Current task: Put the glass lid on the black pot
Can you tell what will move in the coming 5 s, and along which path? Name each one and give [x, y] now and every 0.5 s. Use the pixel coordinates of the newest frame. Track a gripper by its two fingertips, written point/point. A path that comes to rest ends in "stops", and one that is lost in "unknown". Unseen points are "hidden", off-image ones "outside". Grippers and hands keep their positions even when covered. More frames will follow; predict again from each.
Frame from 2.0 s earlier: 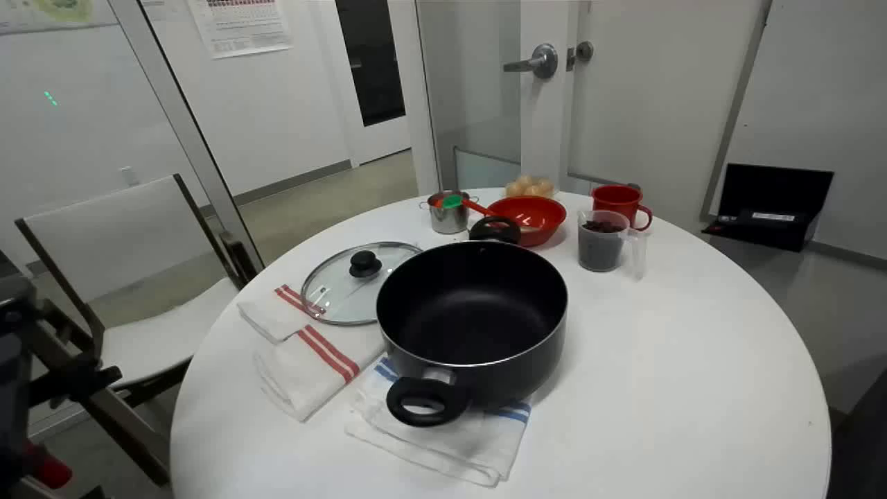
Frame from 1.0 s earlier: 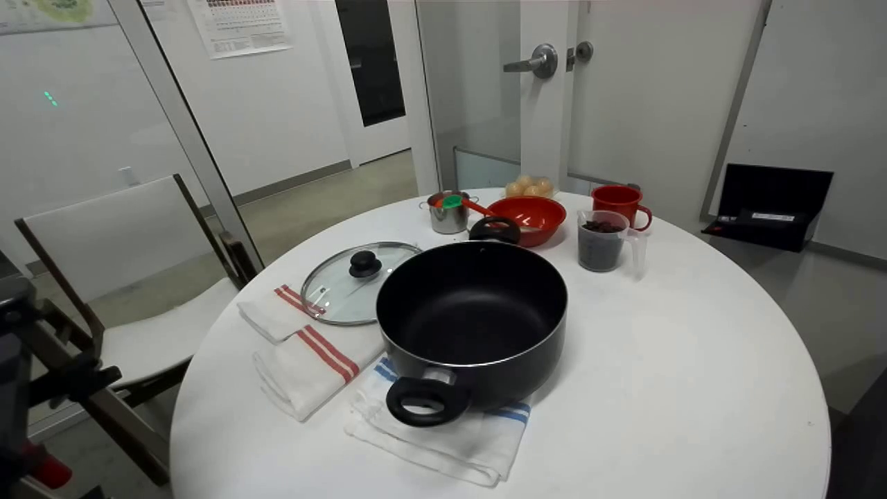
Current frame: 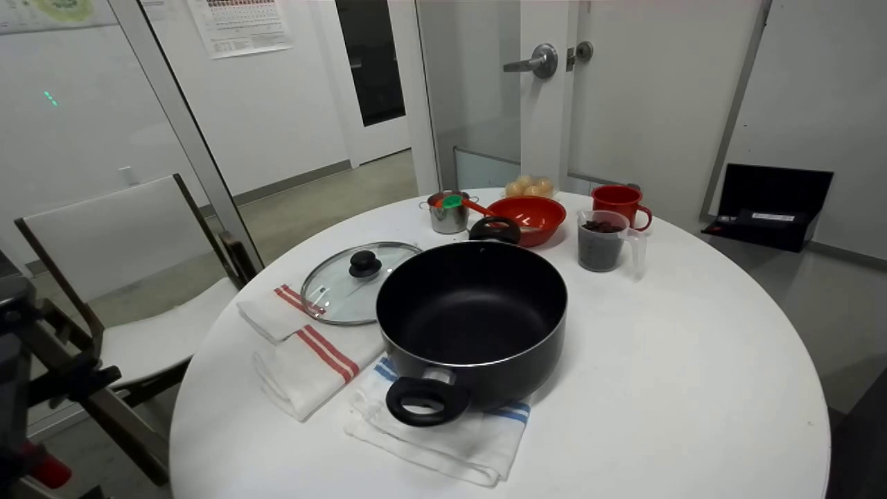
glass lid with black knob: [364, 283] [364, 283] [364, 283] [364, 283] [364, 283] [364, 283] [364, 283] [365, 282] [367, 282] [366, 267] [367, 226]
gripper: outside [251, 45]/[206, 51] [334, 126]/[285, 123] [364, 182]/[318, 176] [379, 219]/[336, 212] [382, 246]/[342, 238] [380, 265]/[341, 257] [383, 267]/[348, 260] [378, 265]/[357, 261] [376, 253]/[356, 249] [374, 208]/[352, 206]

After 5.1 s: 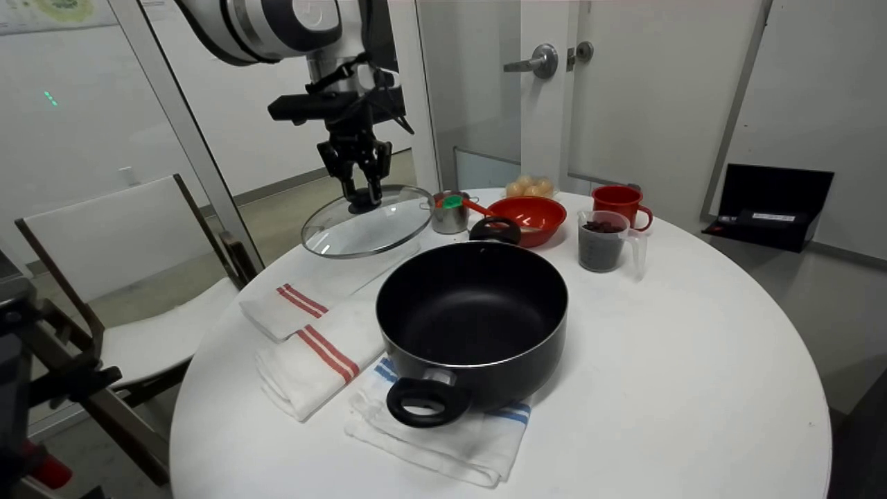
glass lid with black knob: [367, 220] [403, 214] [439, 208] [464, 227] [472, 247] [469, 262] [471, 278] [477, 289] stops
gripper: [376, 203]/[355, 201] [411, 179]/[389, 178] [447, 184]/[423, 182] [471, 201]/[447, 195] [480, 221]/[457, 210] [475, 237]/[453, 224] [476, 253]/[455, 239] [484, 267]/[463, 252] [486, 269]/[465, 254] [484, 271]/[463, 255] [481, 275]/[461, 259]

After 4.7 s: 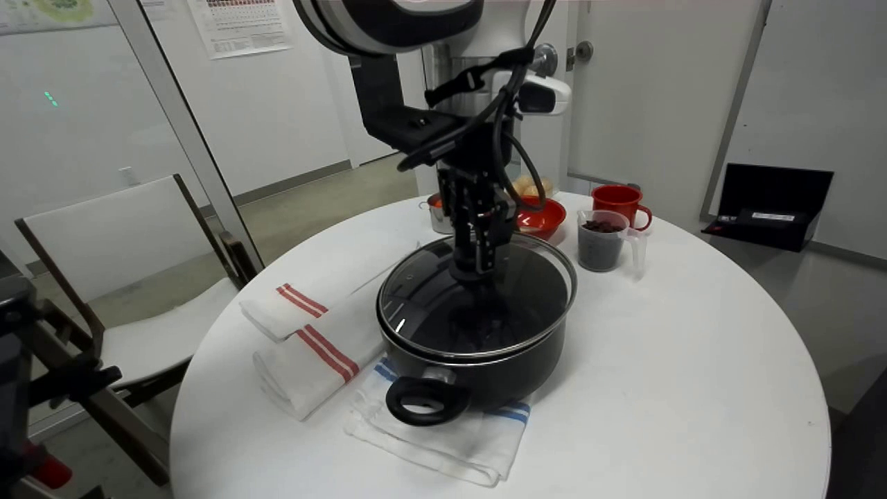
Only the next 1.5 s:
gripper: [483, 272]/[463, 256] [477, 278]/[458, 261] [476, 279]/[457, 261] [486, 269]/[450, 238]

